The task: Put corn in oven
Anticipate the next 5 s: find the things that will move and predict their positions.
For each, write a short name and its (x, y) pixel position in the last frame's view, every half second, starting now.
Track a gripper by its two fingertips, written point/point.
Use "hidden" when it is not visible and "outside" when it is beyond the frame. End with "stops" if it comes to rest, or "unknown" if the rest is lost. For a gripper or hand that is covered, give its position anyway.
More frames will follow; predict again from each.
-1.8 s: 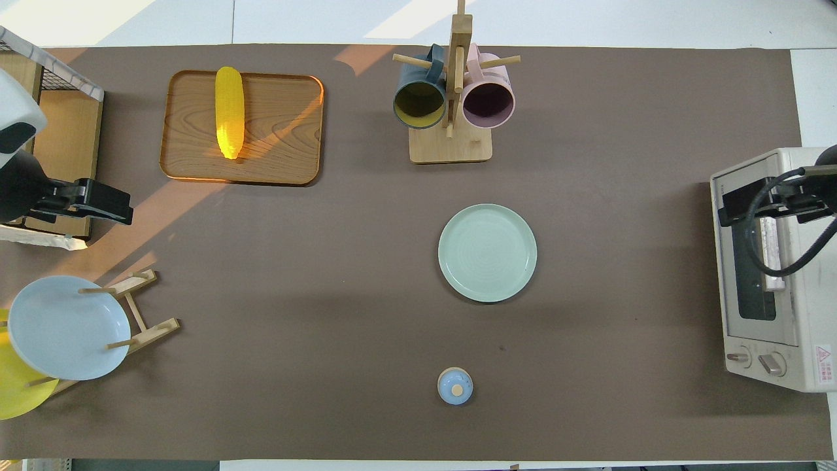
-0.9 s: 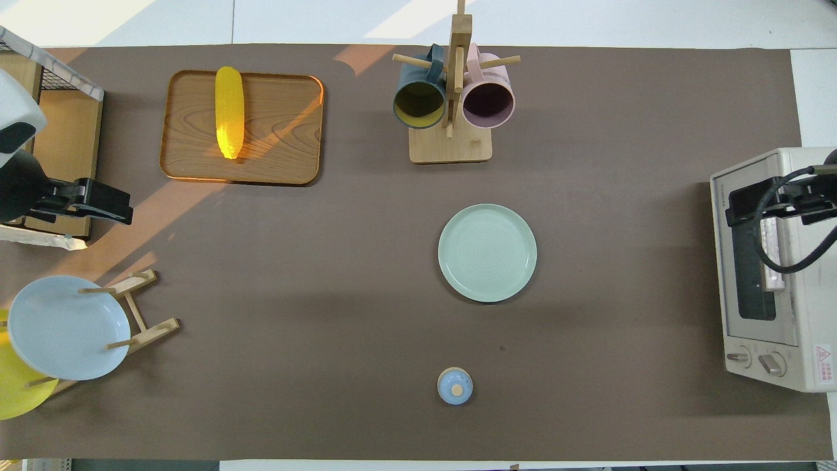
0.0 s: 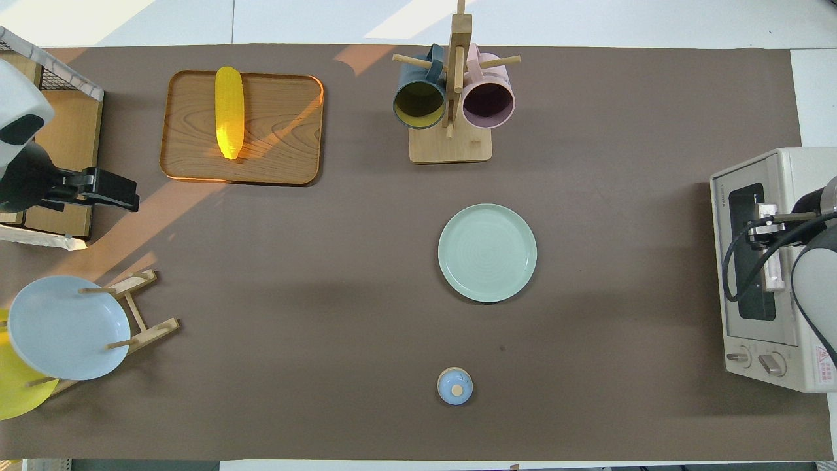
yellow corn cob: (230, 113) (230, 113) (230, 113) (230, 113) (230, 113) (229, 113) (228, 113) (228, 115) (268, 160) (346, 216) (431, 263)
oven door with glass window: (755, 250) (755, 250) (750, 250) (727, 251) (695, 254) (679, 256) stops
robot's left gripper: (148, 184)/(81, 184) (200, 150)/(144, 150) (234, 125)/(185, 125) (241, 104)/(194, 104) (248, 107)/(203, 104) (244, 112)/(206, 107) (243, 110)/(217, 107) (245, 108)/(217, 106) (281, 155)/(250, 154) (375, 218)/(343, 219) (454, 261)/(423, 263)
robot's right gripper: (766, 246)/(765, 246) (777, 252)/(776, 252) (774, 255)/(773, 256) (733, 256)/(732, 256) (648, 256)/(648, 256) (627, 256)/(627, 256) (658, 217)/(657, 217) (730, 209)/(728, 208) (735, 212)/(708, 209) (762, 207)/(692, 201) (761, 189)/(693, 187)

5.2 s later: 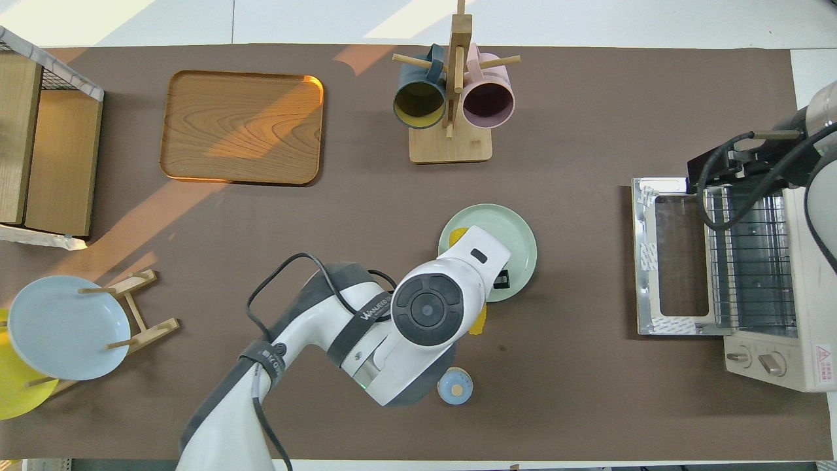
yellow corn cob: (468, 281) (488, 272) (487, 263) (484, 253) (481, 253) (481, 253) hidden hidden hidden hidden hidden
robot's left gripper: (480, 272)/(451, 275) (505, 261)/(477, 265) (501, 256)/(472, 260) (486, 234)/(439, 244) (388, 188)/(337, 196) (276, 157)/(222, 159) (182, 173)/(117, 171) (154, 198)/(84, 196) (135, 210)/(66, 200) (140, 211)/(70, 204) (146, 208)/(76, 207)
robot's right gripper: (760, 188)/(691, 187) (760, 188)/(691, 187) (760, 188)/(692, 187) (761, 189)/(693, 188) (764, 194)/(695, 193) (589, 197)/(526, 197) (485, 218)/(431, 216) (459, 244)/(410, 244) (450, 254)/(414, 254) (444, 264)/(431, 264) (442, 264)/(439, 264)

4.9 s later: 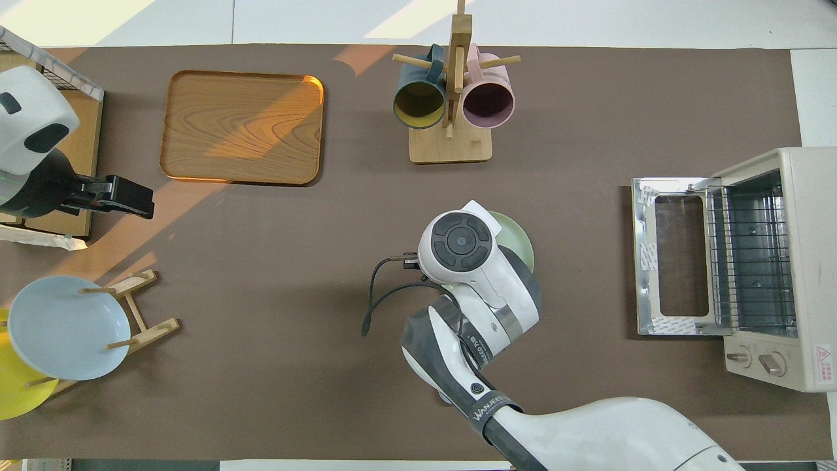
yellow corn cob: hidden (540, 245) hidden (700, 242) (726, 247) (758, 254) hidden hidden hidden hidden (760, 259)
pale green plate: (485, 256) (512, 249) hidden (688, 239) (713, 245) (746, 253) hidden hidden hidden hidden (756, 259)
robot's right gripper: (441, 264)/(438, 264) (461, 249)/(460, 249) (537, 228)/(535, 228) (603, 226)/(602, 226) (644, 242)/(643, 242) (691, 255)/(690, 255) (700, 260)/(699, 261) (707, 262)/(705, 262) (718, 269)/(697, 271) (714, 258)/(693, 260) (643, 237)/(633, 237)

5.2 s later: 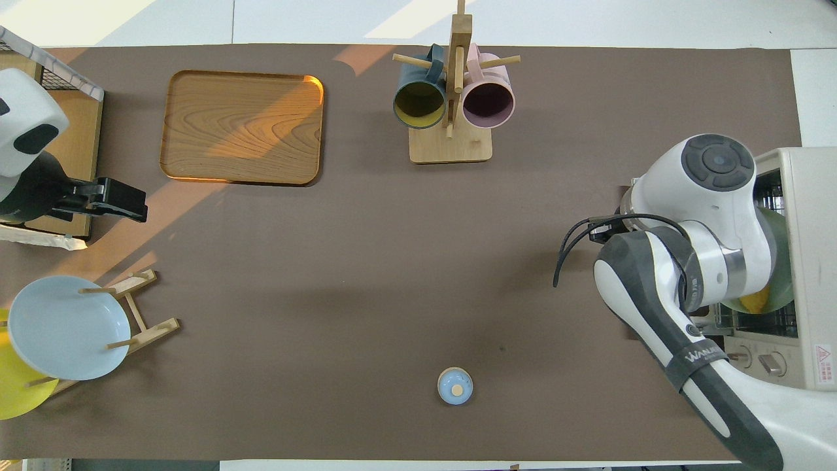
pale green plate: (756, 259) (756, 259) (756, 259) (756, 259) (759, 259) (774, 259) (784, 259) stops
oven door with glass window: (679, 256) (679, 256) (679, 256) (679, 256) (683, 255) (706, 252) (740, 250) (755, 250) stops
robot's right gripper: (616, 241)/(616, 241) (617, 251)/(617, 251) (621, 256)/(621, 256) (626, 259)/(625, 259) (636, 258)/(635, 258) (684, 252)/(683, 252) (771, 248)/(771, 248) (799, 234)/(782, 237) (818, 216)/(762, 225) (810, 203)/(738, 214) (812, 202)/(739, 212)

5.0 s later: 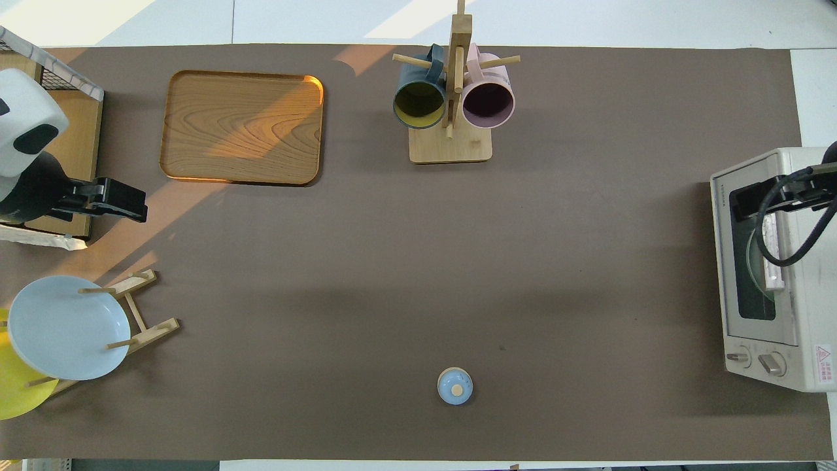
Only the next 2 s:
robot's right gripper: (811, 202)/(738, 211) (813, 203)/(740, 210) (815, 207)/(741, 213) (783, 207)/(709, 213) (787, 205)/(713, 211)

